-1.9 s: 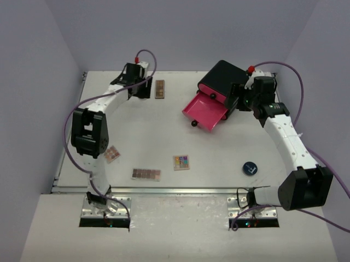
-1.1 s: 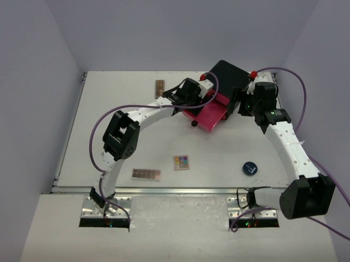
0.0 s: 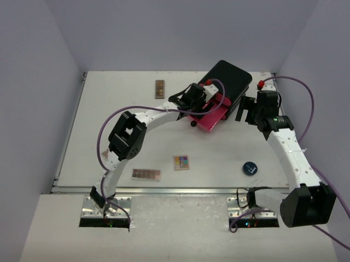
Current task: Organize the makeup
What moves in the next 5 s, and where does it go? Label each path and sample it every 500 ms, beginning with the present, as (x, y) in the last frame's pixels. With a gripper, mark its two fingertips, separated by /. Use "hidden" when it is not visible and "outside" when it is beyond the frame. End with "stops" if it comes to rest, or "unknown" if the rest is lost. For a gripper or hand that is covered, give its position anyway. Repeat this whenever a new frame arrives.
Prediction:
dark blue round compact: (250, 169) (250, 169) (250, 169) (250, 169) hidden hidden hidden (255, 159) (256, 158) hidden hidden
robot's left gripper: (194, 101)/(203, 112) (195, 95)/(206, 108) (177, 101)/(189, 114) (167, 96)/(180, 108) (167, 95)/(180, 107) (168, 98)/(181, 109) (168, 96)/(181, 108) (168, 95)/(182, 107) (166, 94)/(180, 106) (164, 92)/(177, 102) (163, 91)/(177, 101)
robot's right gripper: (240, 115)/(259, 119) (242, 145)/(260, 153) (242, 159)/(258, 171) (242, 167)/(254, 177) (244, 165)/(251, 171) (243, 164)/(258, 174) (245, 157)/(261, 167) (251, 157)/(260, 164) (251, 155)/(262, 161) (216, 127)/(228, 125) (203, 116)/(213, 112)

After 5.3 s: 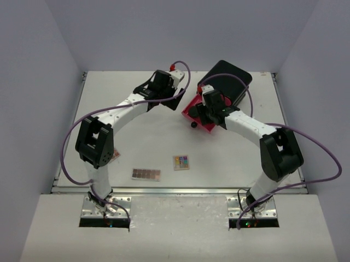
dark blue round compact: hidden (207, 122) (207, 122) (207, 122) (208, 122) (208, 122) (208, 122) (213, 114) hidden hidden hidden
pink drawer with black knob: (205, 111) (205, 112) (205, 112) (205, 112) (206, 112) (206, 112) (207, 111) (212, 104) (217, 98) (220, 95) (220, 95)
robot's left gripper: (163, 94)/(176, 104) (163, 93)/(176, 103) (164, 93)/(177, 103) (179, 123)/(186, 132) (188, 127)/(194, 134) (193, 127)/(197, 131) (193, 127)/(196, 130) (199, 117)/(202, 120) (209, 106)/(212, 109) (209, 102)/(214, 106) (198, 110)/(210, 119)
robot's right gripper: (204, 119)/(215, 115) (200, 119)/(217, 113) (198, 100)/(215, 96) (219, 67)/(235, 69) (219, 72)/(233, 74) (219, 72)/(233, 74) (219, 73)/(233, 75) (218, 73)/(232, 74) stops

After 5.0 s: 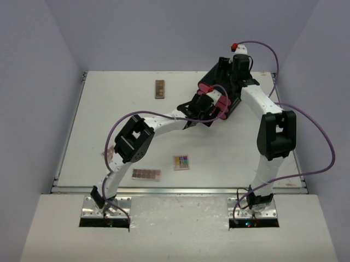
pink drawer with black knob: (218, 100) (218, 100) (219, 100) (219, 100) (219, 100) (218, 101) (212, 109) (206, 115) stops
robot's left gripper: (198, 110)/(210, 119) (206, 111)/(215, 119) (210, 110)/(219, 119) (209, 111)/(215, 116) (209, 106)/(214, 111) (211, 107)/(213, 110) (204, 114)/(207, 116) (195, 123)/(198, 126) (187, 115)/(200, 127) (145, 93)/(162, 106) (102, 141)/(116, 157)
robot's right gripper: (216, 72)/(230, 74) (216, 73)/(230, 74) (217, 75)/(231, 77) (218, 76)/(231, 78) (218, 77)/(231, 78) (218, 77)/(232, 78) (218, 77)/(232, 79) (219, 78)/(232, 80) (219, 83)/(233, 84) (210, 98)/(229, 98) (199, 133)/(216, 130)

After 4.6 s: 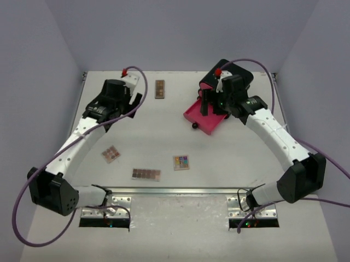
robot's left gripper: (115, 99)/(133, 109) (104, 145)/(115, 161) (105, 148)/(113, 163) (109, 148)/(116, 164) (112, 150)/(116, 159) (115, 133)/(122, 140) (177, 95)/(183, 104) (195, 108)/(201, 116) (194, 105)/(201, 113) (196, 107)/(204, 116) (195, 108)/(204, 118)
robot's right gripper: (202, 110)/(220, 108) (197, 133)/(214, 130) (196, 135)/(212, 132) (196, 135)/(213, 133) (198, 135)/(215, 133) (199, 133)/(216, 131) (227, 119)/(246, 124) (232, 121)/(251, 126) (232, 124)/(250, 129) stops

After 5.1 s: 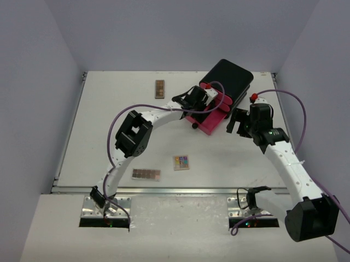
square multicolor eyeshadow palette: (182, 162) (182, 162) (182, 162) (181, 162) (181, 158) (189, 137) (201, 121) (206, 121) (208, 121) stops
robot's left gripper: (194, 108)/(203, 118) (169, 103)/(181, 115) (113, 115)/(129, 121) (115, 123)/(130, 128) (115, 120)/(130, 126) (115, 120)/(130, 126) (116, 120)/(130, 126) (116, 121)/(130, 127) (116, 121)/(131, 127) (120, 120)/(133, 128) (113, 105)/(128, 114)
robot's right gripper: (228, 126)/(247, 131) (205, 134)/(223, 133) (173, 158)/(191, 153) (175, 168)/(192, 163) (175, 166)/(187, 162) (176, 136)/(189, 136) (198, 115)/(210, 120) (202, 118)/(213, 124) (201, 116)/(215, 125) (194, 112)/(208, 118) (183, 101)/(198, 105)

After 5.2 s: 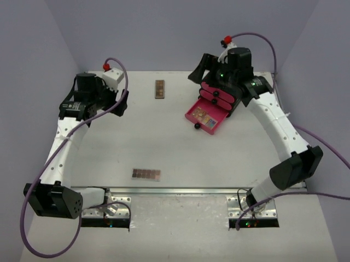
narrow brown eyeshadow palette: (160, 89) (160, 89) (160, 89) (160, 89) (159, 89) (159, 94) (163, 85) (184, 102) (196, 115) (203, 109) hidden
robot's left gripper: (111, 98)/(127, 107) (140, 74)/(152, 80) (158, 72)/(173, 77) (151, 88)/(166, 90) (158, 92)/(165, 93) (158, 96)/(164, 98) (159, 86)/(166, 89) (181, 103)/(185, 108) (197, 116)/(201, 121) (199, 109)/(204, 114) (199, 105)/(205, 110)
robot's right gripper: (191, 76)/(207, 80) (217, 58)/(235, 63) (224, 61)/(243, 65) (229, 65)/(247, 69) (242, 62)/(262, 66) (244, 66)/(264, 71) (243, 67)/(262, 74) (239, 66)/(258, 73) (237, 73)/(256, 79) (239, 76)/(259, 81) (245, 76)/(267, 79)

